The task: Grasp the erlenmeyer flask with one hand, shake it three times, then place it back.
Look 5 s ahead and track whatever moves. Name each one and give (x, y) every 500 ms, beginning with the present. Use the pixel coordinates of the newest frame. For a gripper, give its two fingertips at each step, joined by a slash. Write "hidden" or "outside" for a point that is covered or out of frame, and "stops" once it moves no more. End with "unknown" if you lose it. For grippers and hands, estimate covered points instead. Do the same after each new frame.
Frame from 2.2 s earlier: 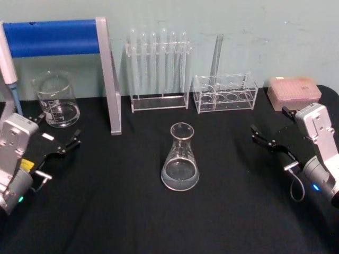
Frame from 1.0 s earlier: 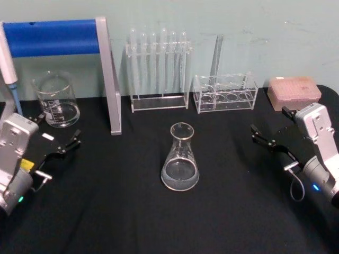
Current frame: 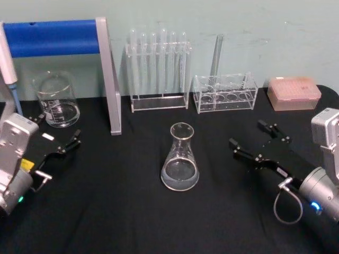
glass erlenmeyer flask: (181, 159) (181, 159) (181, 159) (181, 159) (181, 159) (181, 159) (181, 159) (181, 158) (182, 155) (184, 151) (186, 141)
right gripper: (230, 141)/(259, 123) (204, 161)/(229, 140) (194, 160)/(219, 138) (183, 159)/(208, 136) (174, 156)/(199, 133) (168, 150)/(194, 127) (165, 146)/(191, 124) (165, 145)/(190, 124) (169, 140)/(191, 123) (173, 134)/(192, 122) (177, 122)/(195, 112)

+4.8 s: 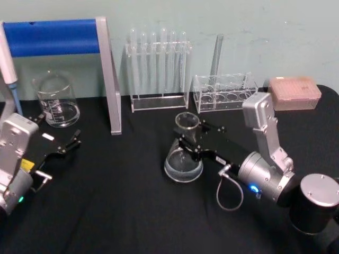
glass erlenmeyer flask: (185, 149) (188, 131) (189, 127) (187, 128) (156, 152) (130, 178) (140, 165) (173, 139) (214, 109) (211, 109) (167, 139)
right gripper: (175, 131)/(193, 121) (179, 112)/(197, 101) (179, 108)/(198, 97) (177, 109)/(196, 98) (144, 133)/(163, 121) (115, 161)/(135, 145) (125, 148)/(146, 134) (161, 121)/(180, 109) (206, 88)/(224, 78) (203, 87)/(220, 78) (156, 120)/(175, 108)

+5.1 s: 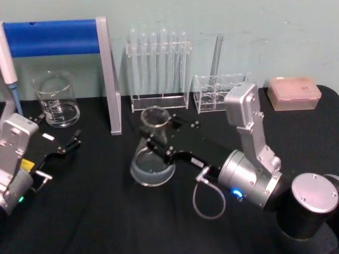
glass erlenmeyer flask: (154, 148) (131, 171) (147, 153) (181, 126) (219, 102) (223, 99) (189, 117) (155, 147) (147, 154) (174, 131) (210, 105)
right gripper: (141, 130)/(161, 117) (115, 156)/(136, 140) (133, 136)/(153, 123) (170, 107)/(189, 97) (212, 80)/(230, 72) (215, 77)/(233, 69) (180, 97)/(198, 86) (141, 129)/(161, 116) (132, 137)/(152, 124) (162, 112)/(180, 99) (201, 84)/(219, 74)

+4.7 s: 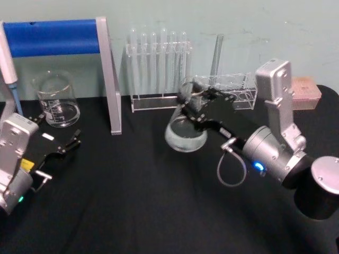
glass erlenmeyer flask: (189, 117) (224, 97) (240, 91) (224, 98) (208, 106) (194, 116) (191, 120) (189, 125) (189, 127) (187, 133) (182, 145)
right gripper: (178, 97)/(195, 85) (217, 75)/(235, 67) (235, 68)/(253, 61) (217, 75)/(236, 67) (200, 83)/(218, 75) (185, 94)/(203, 84) (182, 98)/(199, 88) (180, 105)/(197, 94) (180, 107)/(197, 96) (177, 114)/(194, 103) (172, 126)/(190, 115)

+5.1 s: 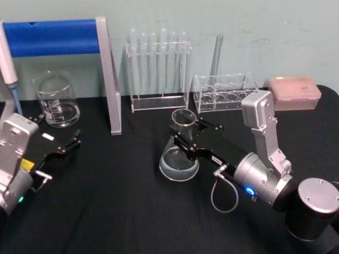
glass erlenmeyer flask: (181, 147) (179, 154) (178, 160) (177, 163) stops
right gripper: (171, 129)/(189, 118) (168, 137)/(187, 126) (167, 143)/(185, 132) (166, 146)/(184, 135) (166, 147)/(184, 135) (163, 149)/(186, 132) (160, 151)/(187, 130) (168, 160)/(194, 136) (186, 169)/(212, 143) (216, 149)/(244, 131) (231, 123)/(265, 107)

